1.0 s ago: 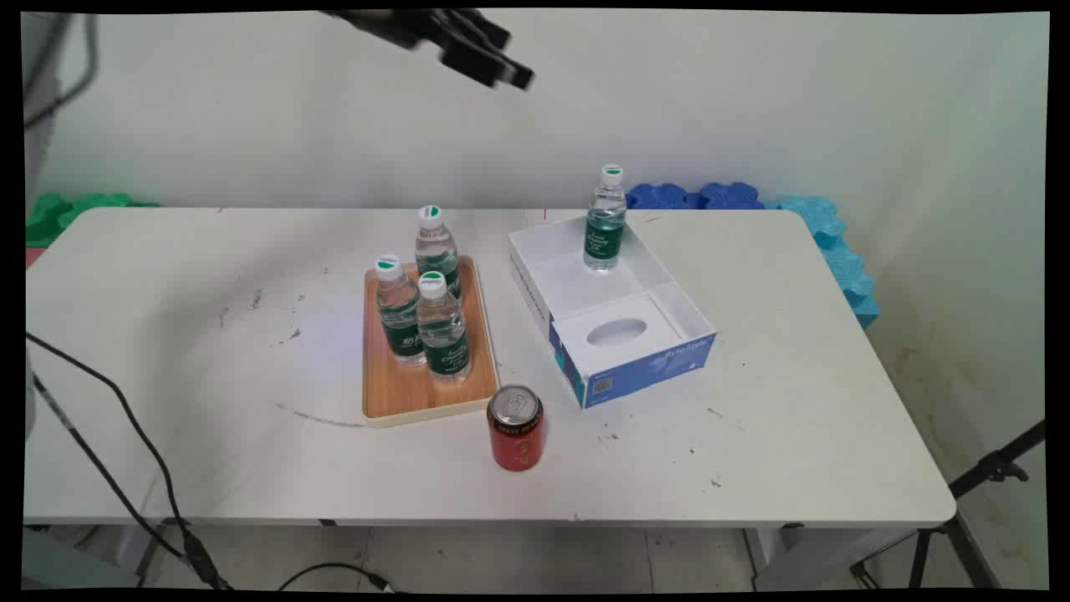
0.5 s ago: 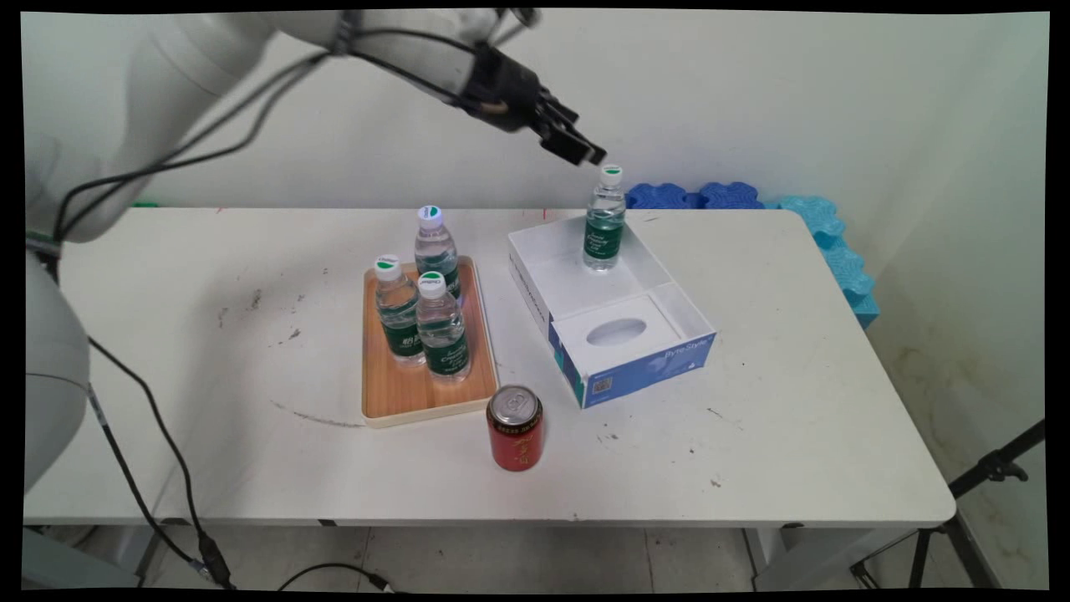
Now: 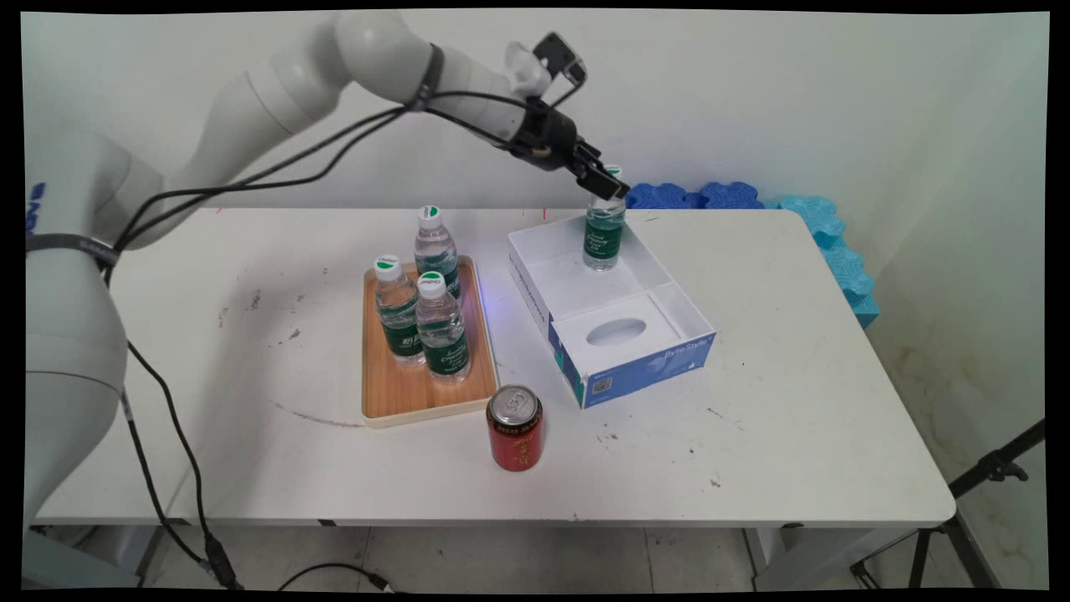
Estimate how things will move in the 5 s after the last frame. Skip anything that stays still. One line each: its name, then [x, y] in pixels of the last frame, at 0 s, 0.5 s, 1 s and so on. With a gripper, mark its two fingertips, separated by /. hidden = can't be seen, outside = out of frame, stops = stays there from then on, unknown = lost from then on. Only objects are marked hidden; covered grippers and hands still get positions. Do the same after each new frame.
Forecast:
clear water bottle with green label: [605, 221] [605, 221] [605, 221] [605, 221] [606, 212] [605, 199] [583, 155] [526, 133] [445, 135] [365, 154] [338, 181]
black robot gripper: [624, 194]/[604, 159] [630, 203]/[610, 171] [619, 217]/[604, 184] [615, 225]/[602, 193] [614, 214]/[604, 189] [612, 199]/[605, 181] [590, 153]/[583, 133] [533, 129]/[529, 106] [446, 131]/[446, 105] [362, 151]/[363, 123] [338, 181]/[339, 150]

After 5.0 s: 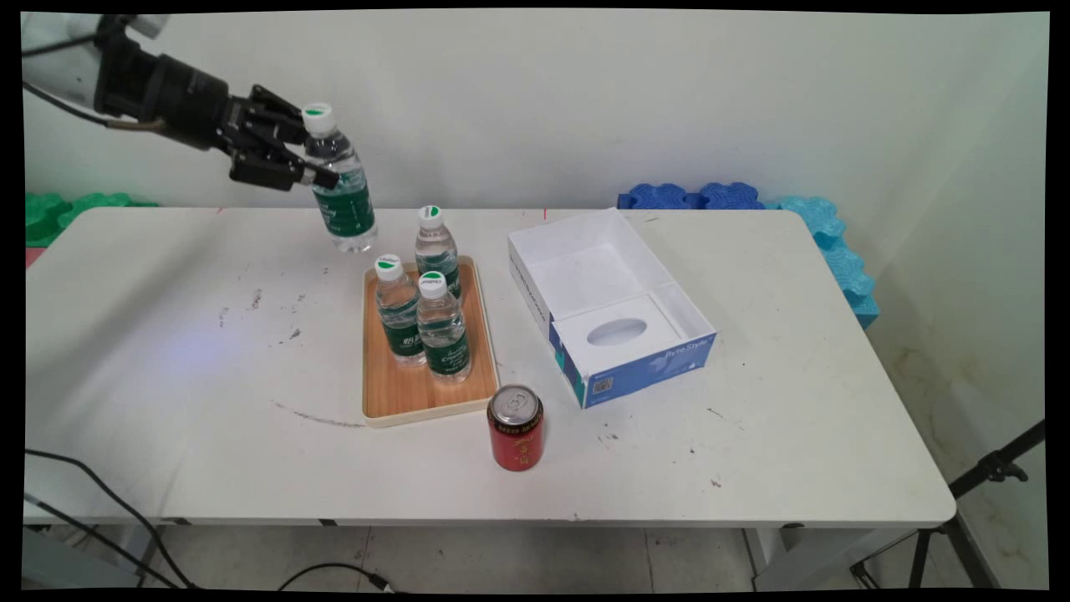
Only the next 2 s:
clear water bottle with green label: [338, 181] [358, 218] [381, 244] [391, 257] [391, 264]
black robot gripper: [338, 181]/[339, 150] [358, 215]/[360, 183] [383, 239]/[383, 209] [392, 253]/[393, 222] [390, 263]/[393, 229]

